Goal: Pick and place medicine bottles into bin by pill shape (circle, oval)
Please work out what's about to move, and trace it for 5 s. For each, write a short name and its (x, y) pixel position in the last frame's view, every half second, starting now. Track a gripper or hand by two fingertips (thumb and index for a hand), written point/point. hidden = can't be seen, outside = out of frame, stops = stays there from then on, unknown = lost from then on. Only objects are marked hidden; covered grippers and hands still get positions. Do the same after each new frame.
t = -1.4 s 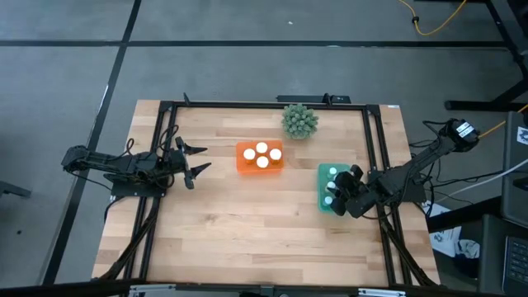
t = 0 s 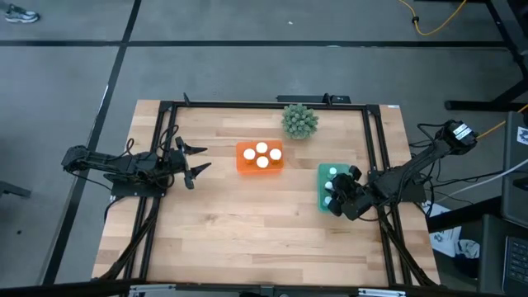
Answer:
human hand: outside outside outside outside outside outside outside outside (488, 285)/(495, 267) (497, 295)/(505, 288) (497, 295)/(506, 288)
robot's right gripper: (325, 189)/(330, 182) (324, 186)/(329, 178) (319, 185)/(324, 177) (307, 190)/(309, 180) (310, 174)/(312, 166) (326, 169)/(326, 160) (330, 164)/(332, 155) stops

